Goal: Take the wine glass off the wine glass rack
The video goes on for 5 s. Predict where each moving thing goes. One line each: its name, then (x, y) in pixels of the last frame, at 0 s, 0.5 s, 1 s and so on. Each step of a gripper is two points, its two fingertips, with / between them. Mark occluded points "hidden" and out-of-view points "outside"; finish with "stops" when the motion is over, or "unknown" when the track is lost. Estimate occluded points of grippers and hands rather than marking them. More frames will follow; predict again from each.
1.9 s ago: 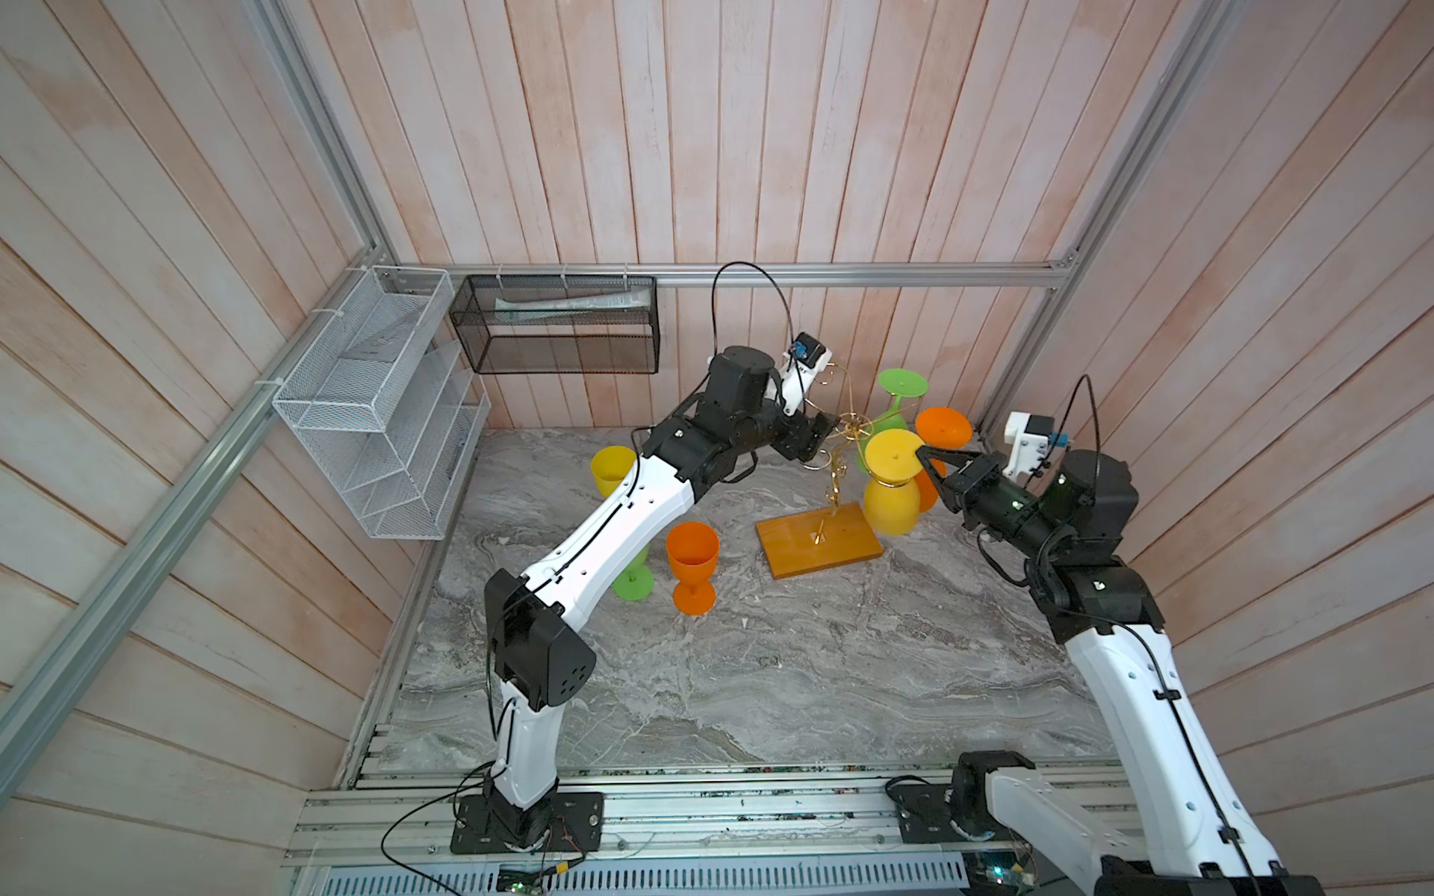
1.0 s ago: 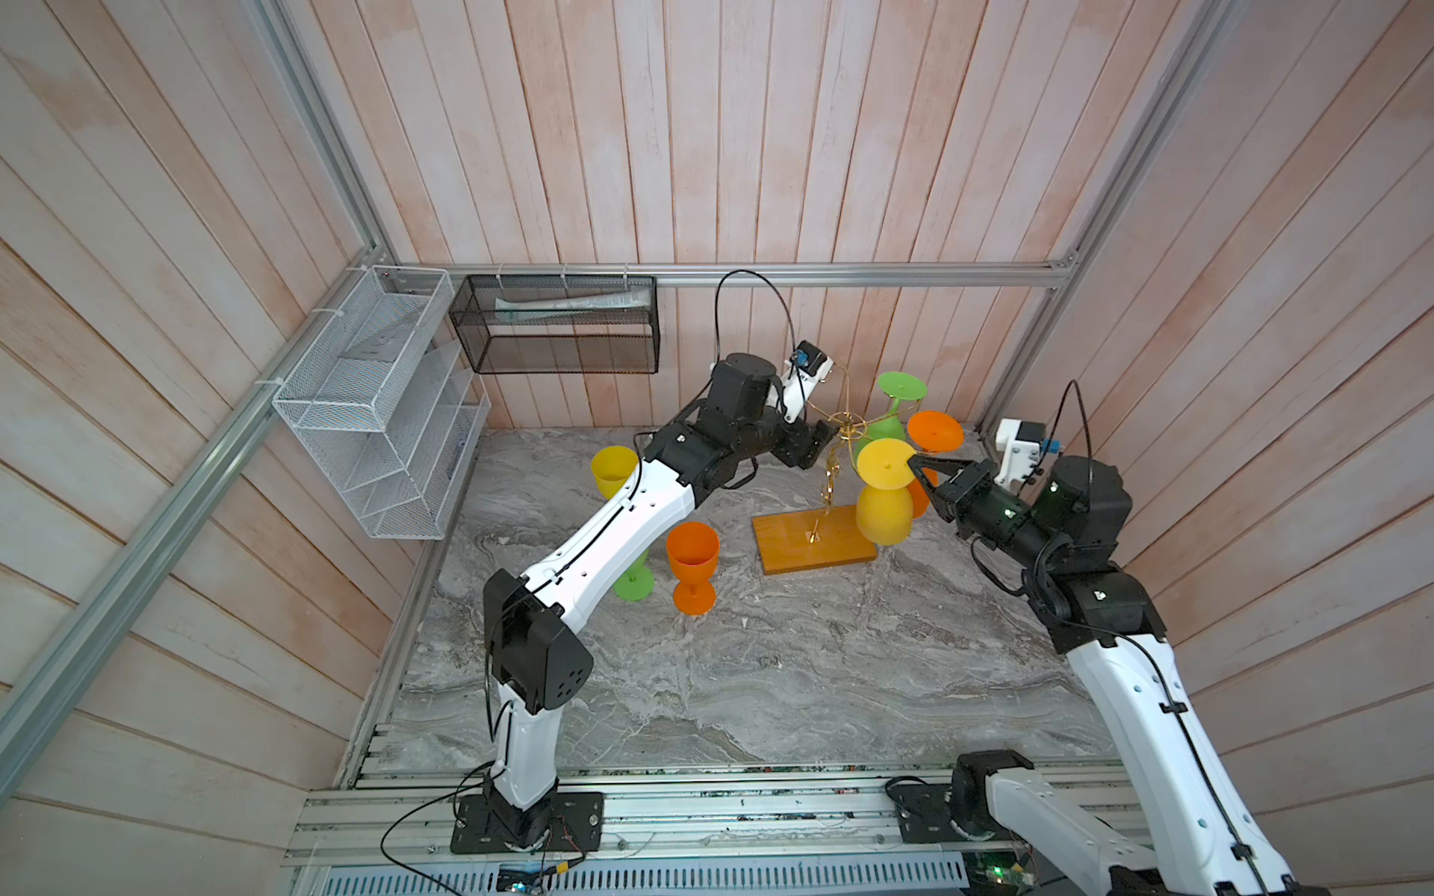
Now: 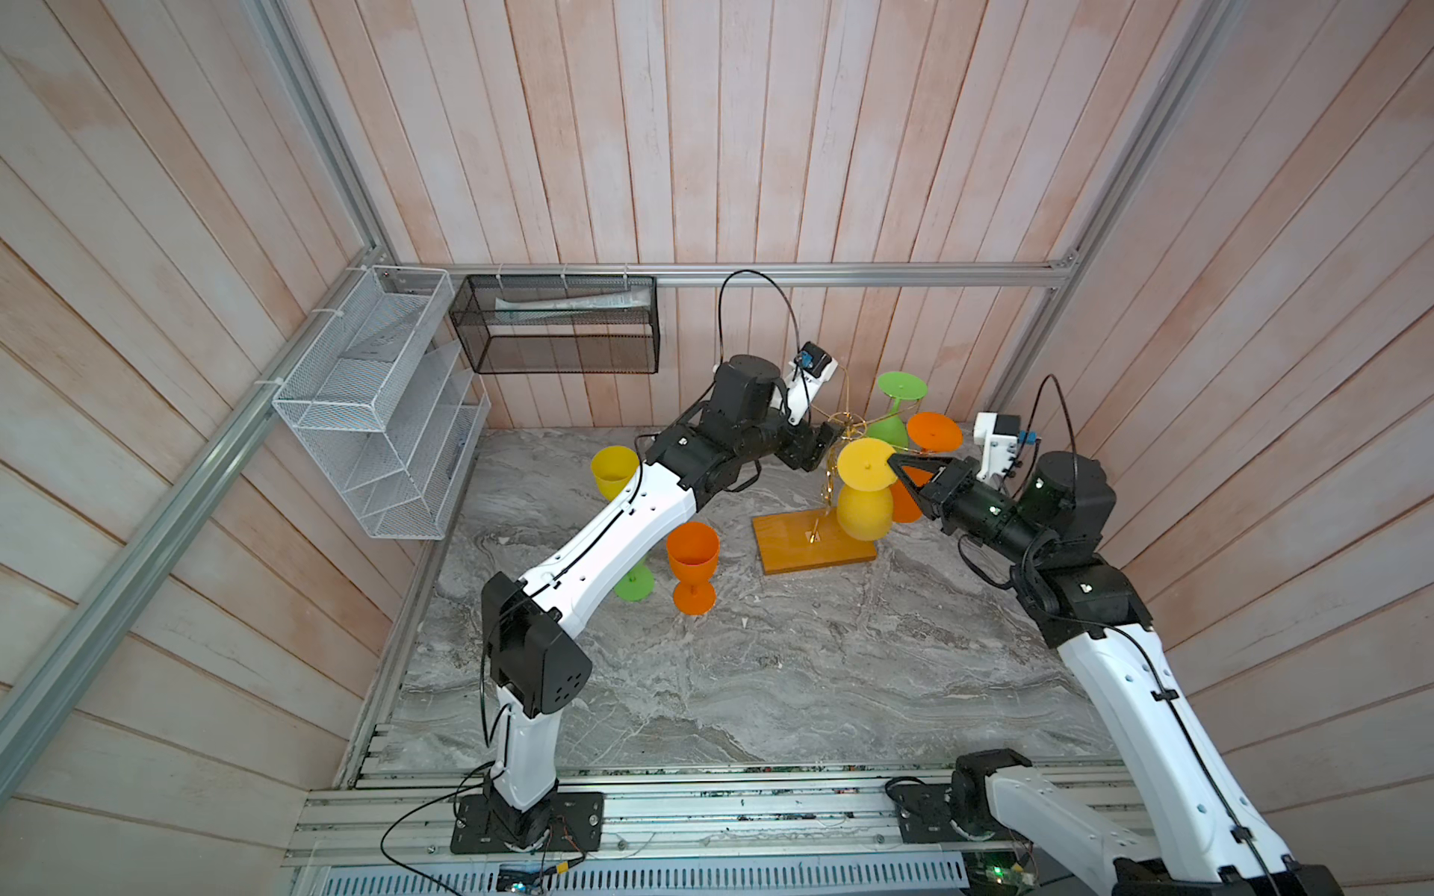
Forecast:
yellow wine glass: (865, 488) (875, 478) (914, 466) (946, 492) (936, 516) (895, 530) (782, 538) (723, 495) (712, 468) (708, 448) (703, 440)
robot's left gripper: (801, 399)/(841, 429) (791, 399)/(832, 431) (787, 401)/(828, 433) (764, 415)/(808, 446) (719, 436)/(768, 460) (701, 458)/(749, 471) (640, 466)/(686, 463) (602, 488)/(639, 468) (600, 495)/(630, 463) (625, 508)/(642, 474) (643, 510)/(654, 481)
robot's right gripper: (892, 458)/(893, 459) (894, 444)/(895, 445) (945, 437)/(945, 438) (982, 470)/(983, 471) (966, 498)/(967, 498) (924, 510)/(925, 510) (774, 543)/(774, 543) (702, 529)/(703, 528) (689, 531)/(690, 530) (679, 524)/(680, 523) (671, 519)/(671, 518)

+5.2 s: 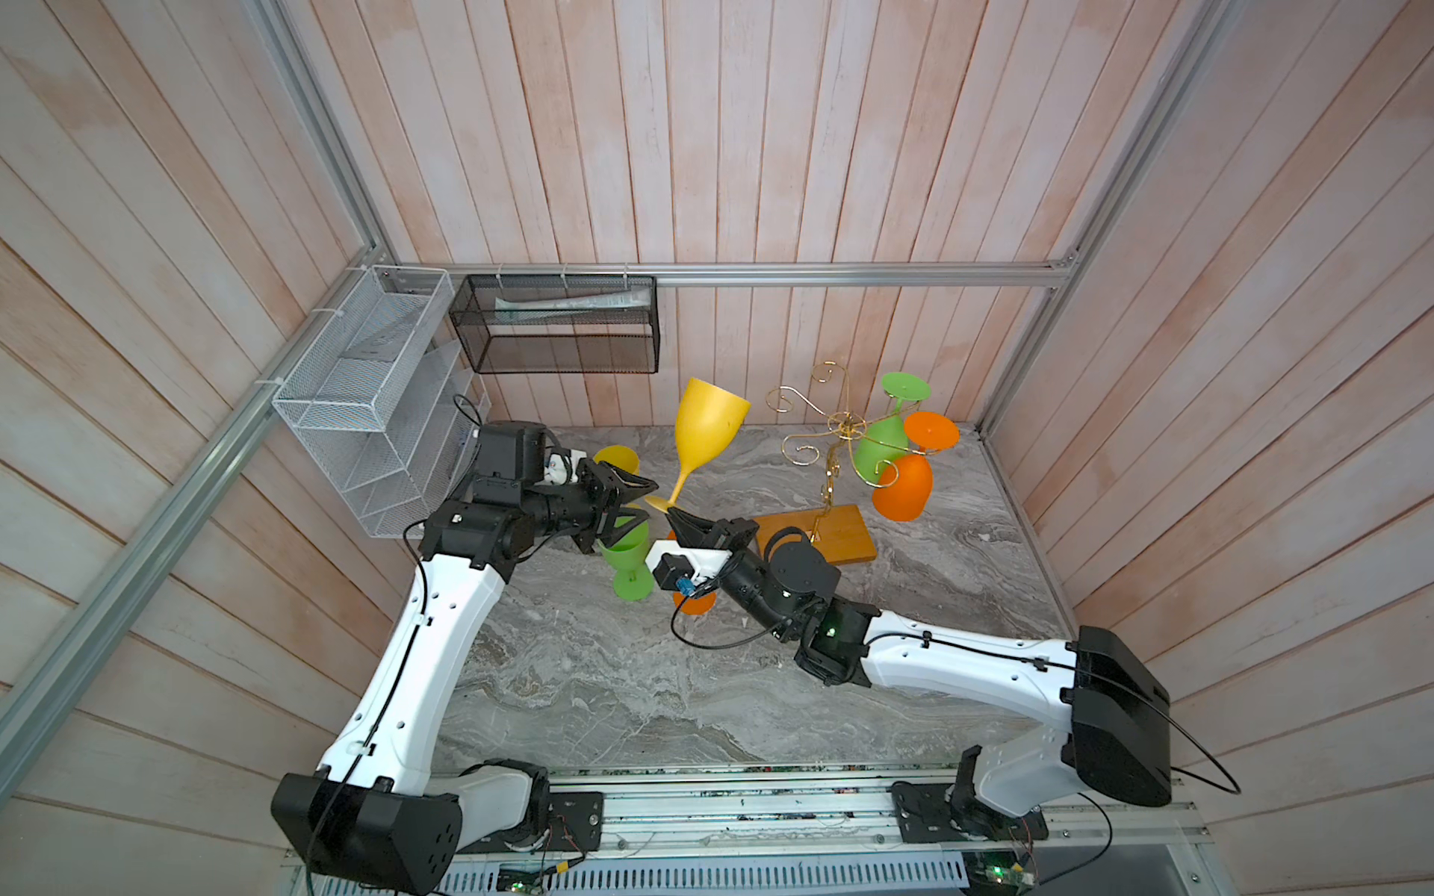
yellow wine glass: (701, 437) (696, 435) (690, 437) (686, 445) (683, 450) (686, 456) (687, 471) (686, 491) hidden hidden (681, 502)
robot's left gripper: (647, 513)/(656, 486) (654, 494)/(655, 492) (638, 487)/(638, 486) (631, 482)/(632, 481) (629, 477)/(630, 476) (583, 490)/(613, 458) (559, 494)/(595, 458) (538, 502)/(574, 462) (528, 508)/(562, 466) (525, 507)/(559, 465) (554, 487)/(594, 456)
robot's right gripper: (668, 512)/(669, 511) (664, 509)/(664, 508) (682, 496)/(710, 456) (705, 463)/(728, 433) (694, 454)/(696, 451) (685, 462)/(686, 461) (665, 465)/(665, 465) (663, 490)/(664, 489) (658, 502)/(665, 493) (653, 478)/(672, 457) (778, 368)/(819, 349)

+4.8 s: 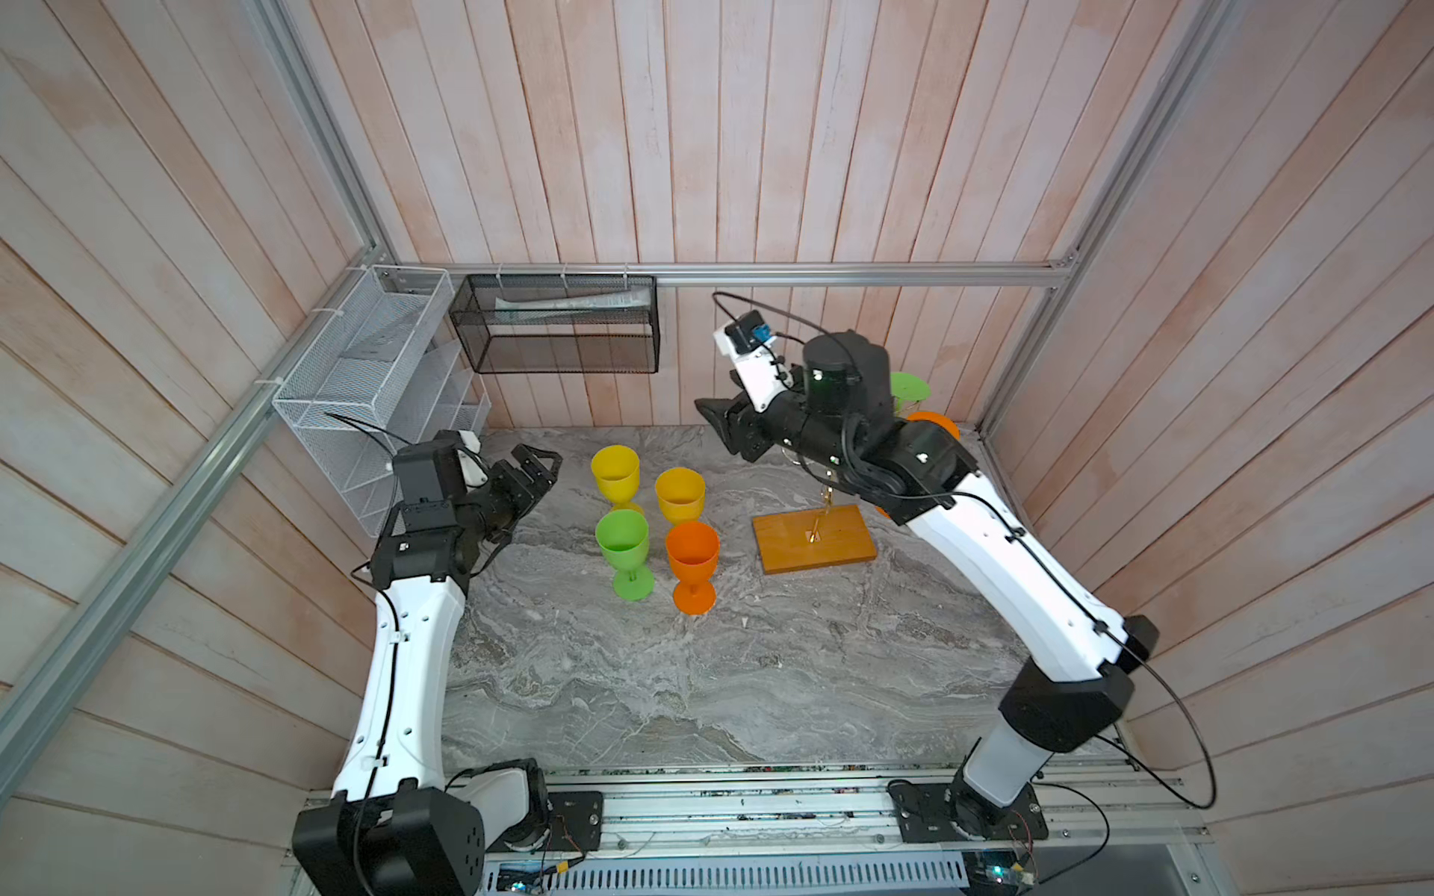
orange wine glass: (910, 468) (910, 468) (910, 468) (898, 467) (882, 467) (869, 465) stops
robot's left gripper: (526, 499)/(560, 459) (670, 459)/(724, 465) (771, 464)/(824, 493) (749, 431)/(804, 450) (728, 396)/(782, 408) (733, 381)/(785, 388) (721, 385)/(774, 392) (707, 381)/(762, 391) (711, 394)/(766, 408) (719, 396)/(775, 415) (720, 399)/(775, 418)
robot's right gripper: (697, 404)/(729, 378) (920, 365)/(967, 370) (983, 388)/(1026, 406) (975, 398)/(1015, 416) (969, 410)/(1005, 426) (919, 424)/(947, 438) (895, 424)/(907, 439) (896, 418)/(901, 433) (918, 420)/(923, 436) (901, 429)/(905, 444) (896, 427)/(897, 431)

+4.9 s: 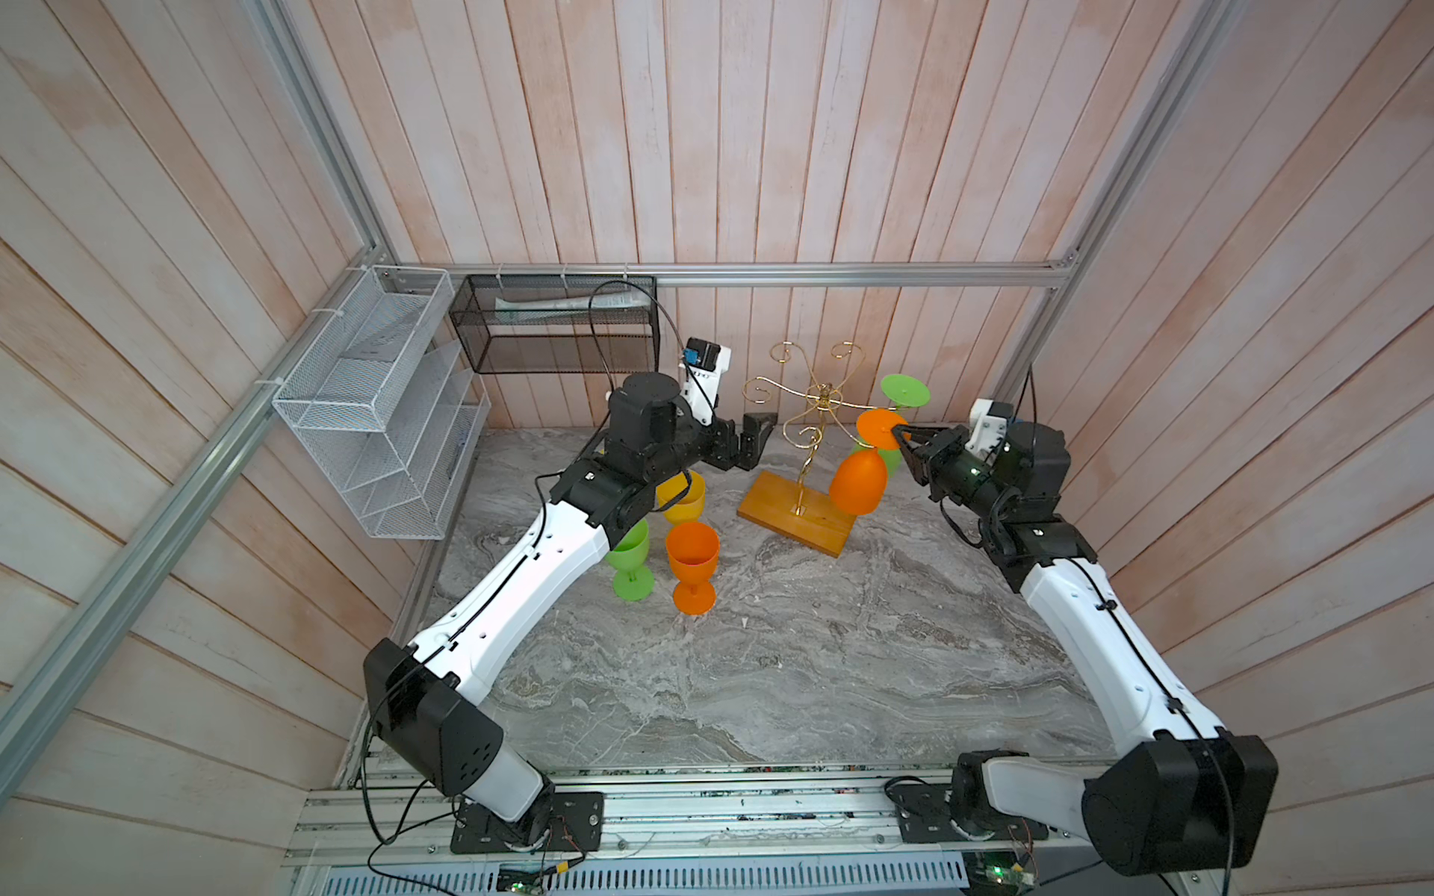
orange wine glass: (865, 464) (880, 458) (878, 457) (873, 457) (866, 451) (876, 435) (912, 426) (961, 421) (834, 432) (802, 432) (774, 427)
robot's left gripper: (720, 399)/(775, 418) (721, 399)/(776, 419) (721, 399)/(776, 419) (721, 399)/(776, 419) (721, 399)/(776, 419) (719, 397)/(775, 417) (719, 396)/(775, 417) (709, 402)/(767, 424) (676, 426)/(736, 438) (652, 454)/(689, 425) (684, 487)/(701, 450)
robot's right gripper: (896, 428)/(897, 432) (900, 424)/(900, 425) (906, 420)/(906, 421) (891, 423)/(891, 424) (879, 418)/(879, 419) (888, 403)/(888, 404) (929, 393)/(929, 394) (974, 397)/(974, 398) (819, 447)/(820, 446) (756, 506)/(757, 505) (731, 497)/(732, 495)

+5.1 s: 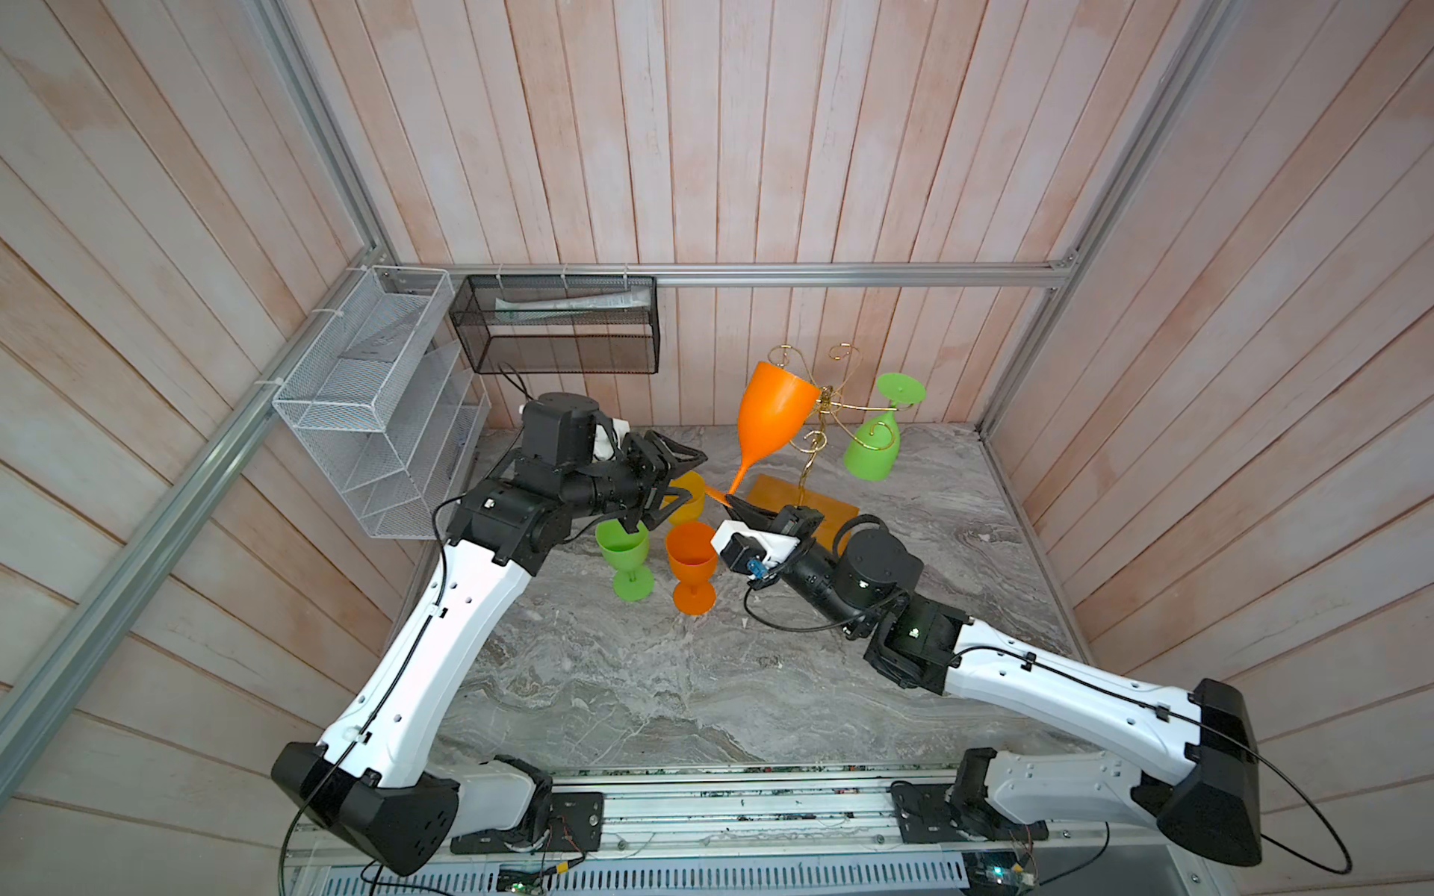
orange wine glass: (768, 426) (757, 423) (755, 430) (739, 441) (725, 450) (720, 450) (704, 483) (672, 564) hidden hidden hidden
robot's left gripper: (689, 492)/(705, 457) (708, 497)/(714, 481) (711, 484)/(711, 482) (677, 489)/(677, 487) (671, 487)/(671, 486) (663, 482)/(664, 480) (594, 482)/(642, 454) (559, 449)/(613, 423) stops
robot's right gripper: (726, 499)/(727, 497) (718, 496)/(719, 495) (707, 501)/(727, 470) (772, 451)/(813, 414) (722, 452)/(751, 418) (710, 455)/(711, 454) (713, 493)/(714, 492) (660, 573)/(661, 572) (619, 631)/(620, 630) (605, 631)/(605, 630) (599, 634)/(600, 633)

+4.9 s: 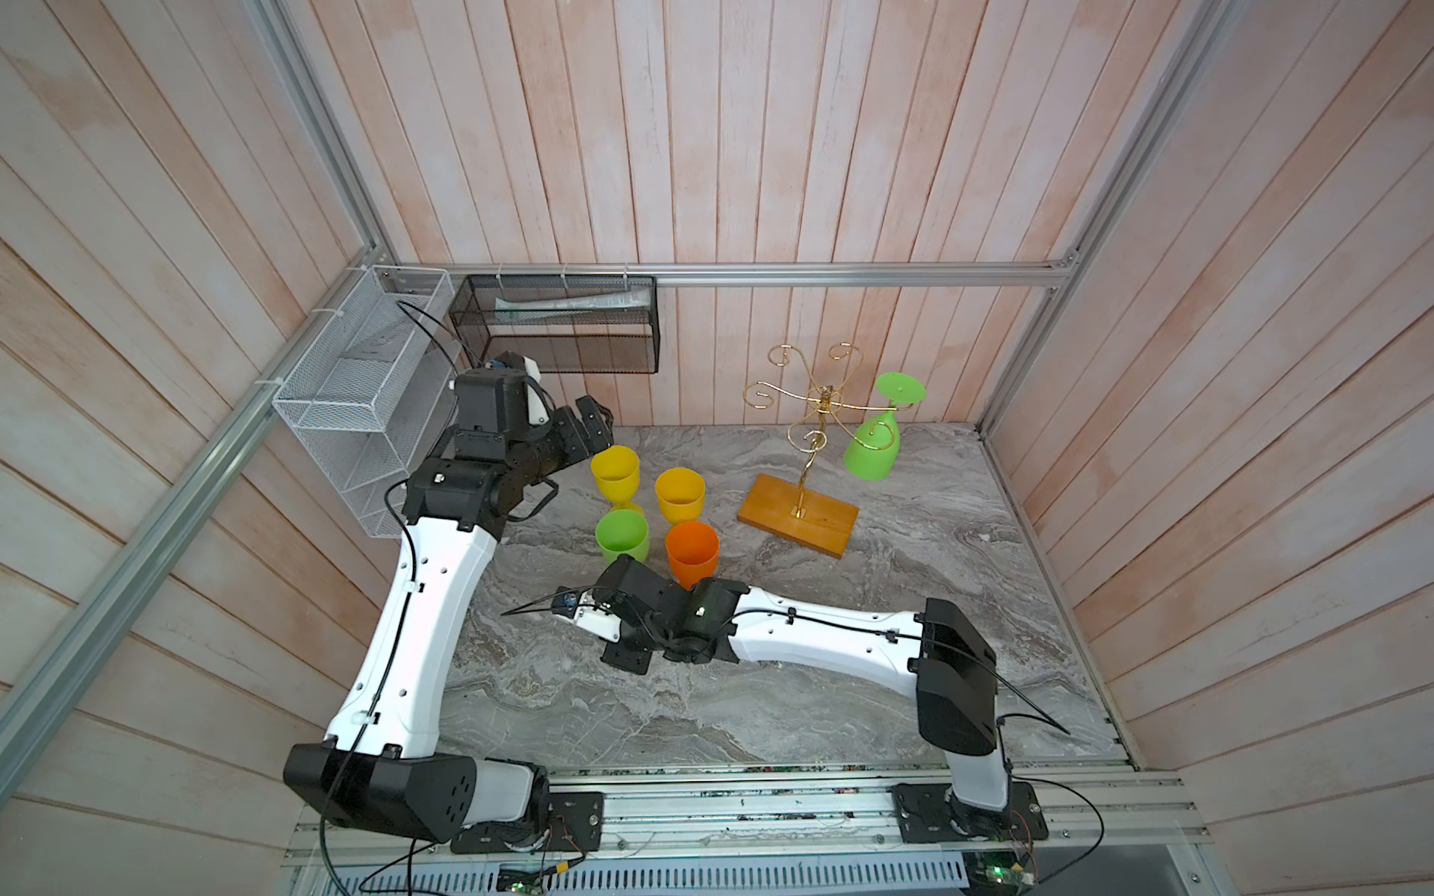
robot's left gripper: (555, 442)/(610, 416) (554, 438)/(609, 413) (554, 438)/(609, 413) (555, 435)/(610, 411) (555, 425)/(612, 409) (620, 434)/(679, 446) (694, 460)/(748, 500) (695, 484)/(745, 530) stops
robot's right gripper: (600, 634)/(600, 633) (594, 642)/(600, 623) (590, 640)/(602, 606) (613, 633)/(630, 587) (701, 495)/(733, 464) (864, 389)/(901, 391) (962, 401)/(978, 420) (942, 387)/(947, 408) (932, 381)/(933, 398) (929, 373)/(930, 388) (919, 381)/(919, 386)

